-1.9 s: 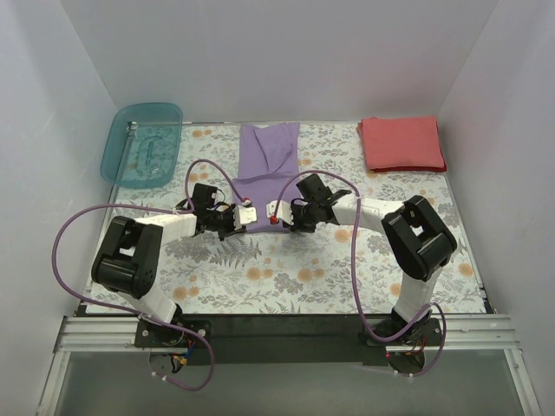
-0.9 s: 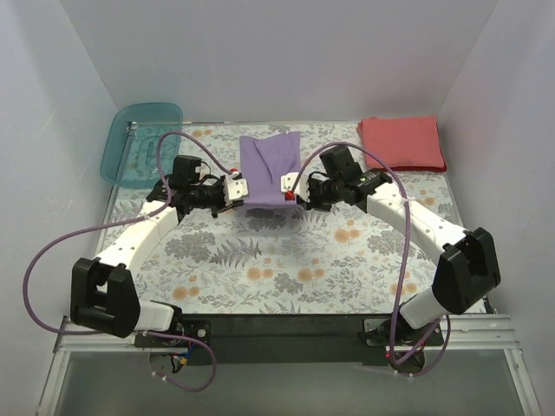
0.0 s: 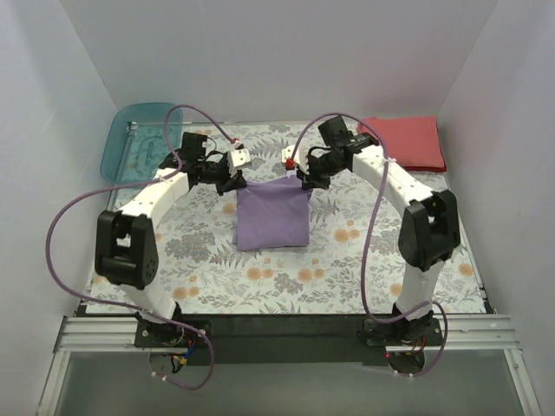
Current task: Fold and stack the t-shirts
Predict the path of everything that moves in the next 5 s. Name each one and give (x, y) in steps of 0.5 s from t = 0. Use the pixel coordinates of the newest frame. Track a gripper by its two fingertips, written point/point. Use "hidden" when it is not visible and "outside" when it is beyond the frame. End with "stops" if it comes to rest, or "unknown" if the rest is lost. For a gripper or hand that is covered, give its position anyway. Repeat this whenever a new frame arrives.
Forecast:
purple t-shirt: (273, 214) (271, 200) (270, 227) (270, 235) (270, 235) (270, 235) (269, 238) (269, 239) (268, 232) (267, 229) (266, 225)
robot's left gripper: (246, 184)/(247, 186) (247, 173)/(247, 174) (249, 202)/(249, 203) (250, 204)/(252, 221) (274, 198)/(274, 211) (277, 207)/(276, 216) (274, 215)/(274, 218) (273, 207)/(273, 210) (270, 196)/(270, 200) (268, 193)/(268, 196) (267, 188)/(267, 191)
robot's right gripper: (303, 189)/(303, 189) (298, 178)/(298, 178) (302, 209)/(302, 209) (298, 211)/(300, 201) (295, 178)/(296, 177) (283, 192)/(284, 191) (274, 207)/(275, 207) (274, 210)/(275, 210) stops

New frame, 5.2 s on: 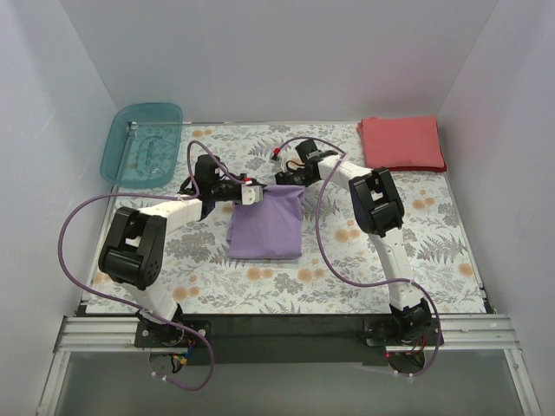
purple t-shirt: (266, 223) (266, 227) (267, 227) (267, 226) (267, 226) (267, 226) (267, 226) (267, 228) (265, 232) stops
robot's left gripper: (267, 186)/(267, 189) (265, 195)/(265, 199) (264, 187)/(265, 194) (250, 156)/(257, 168) (241, 181)/(251, 183) (244, 191)/(250, 191) (248, 187)/(249, 187) (246, 198)/(246, 199) (245, 210)/(245, 212) (245, 216)/(245, 218) (242, 211)/(242, 213)
robot's right gripper: (271, 211)/(272, 210) (272, 206)/(274, 204) (275, 183)/(285, 173) (305, 169)/(315, 163) (295, 179)/(305, 175) (294, 181)/(302, 177) (277, 170)/(284, 160) (287, 174)/(290, 171) (281, 187)/(282, 186) (279, 201)/(280, 201) (276, 202)/(276, 202)

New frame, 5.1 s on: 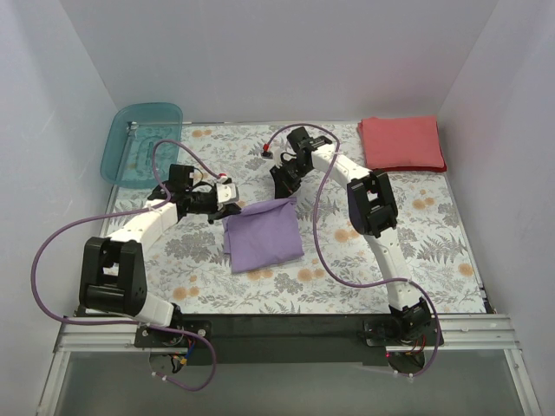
purple t-shirt: (263, 235) (262, 235) (262, 234) (262, 234) (261, 233) (260, 232) (258, 231) (258, 231) (259, 229) (259, 219) (260, 212)
robot's left gripper: (241, 210)/(241, 212) (235, 207)/(236, 209) (232, 206)/(233, 208) (230, 205)/(230, 206) (227, 204)/(227, 206) (225, 199)/(226, 201) (222, 185)/(226, 191) (229, 185)/(235, 188) (237, 204)/(243, 200) (239, 186)/(244, 183) (248, 231)/(252, 225)
robot's right gripper: (276, 202)/(276, 202) (277, 202)/(277, 202) (277, 202)/(277, 202) (277, 202)/(277, 202) (277, 202)/(277, 202) (277, 202)/(278, 201) (290, 183)/(297, 172) (285, 178)/(287, 175) (280, 206)/(283, 206) (283, 181)/(291, 174) (273, 238)/(279, 239)

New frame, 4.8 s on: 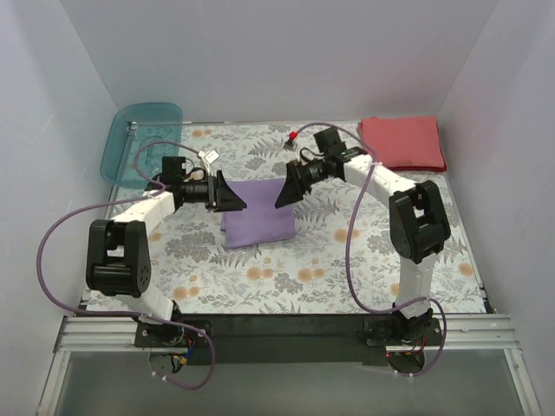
purple t-shirt: (258, 212) (262, 212) (265, 212) (265, 212) (265, 212) (265, 212) (268, 213) (271, 214) (287, 200) (341, 154) (351, 149)
robot's left gripper: (243, 208)/(247, 205) (246, 239)/(251, 231) (251, 196)/(260, 204) (286, 231)/(288, 244) (295, 234)/(295, 236) (297, 228)/(298, 230) (298, 223)/(299, 225) (298, 221)/(299, 223) (270, 201)/(280, 215) (259, 209)/(274, 223) (258, 211)/(273, 225)
robot's right gripper: (274, 205)/(279, 201) (283, 234)/(288, 238) (309, 206)/(320, 204) (314, 210)/(329, 217) (313, 214)/(327, 223) (303, 207)/(313, 221) (287, 203)/(293, 216) (285, 196)/(288, 201) (298, 172)/(298, 172) (350, 133)/(350, 133) (358, 128)/(358, 128)

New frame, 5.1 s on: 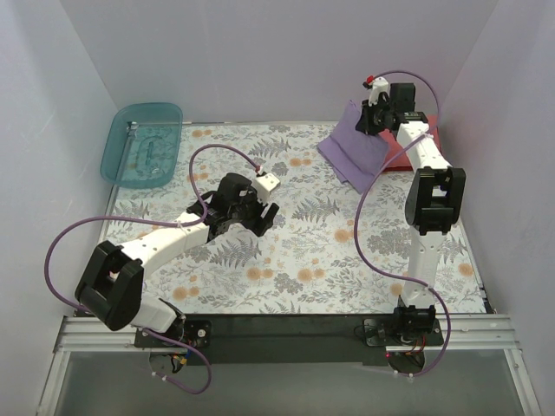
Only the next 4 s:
purple t-shirt: (354, 148) (361, 131) (362, 126) (373, 122) (387, 126) (394, 133) (401, 136) (404, 140) (404, 140)
robot's left gripper: (257, 210)/(273, 224) (256, 208)/(272, 224) (255, 205)/(271, 221) (254, 202)/(273, 221) (253, 202)/(273, 222) (254, 202)/(273, 222) (254, 202)/(274, 222) (247, 194)/(268, 208) (226, 170)/(248, 172)
robot's right gripper: (359, 127)/(359, 127) (362, 110)/(362, 110) (363, 105)/(363, 105) (378, 101)/(378, 101) (394, 104)/(394, 104) (407, 114)/(407, 114) (417, 119)/(436, 116) (427, 110)/(454, 104) (403, 142)/(428, 136)

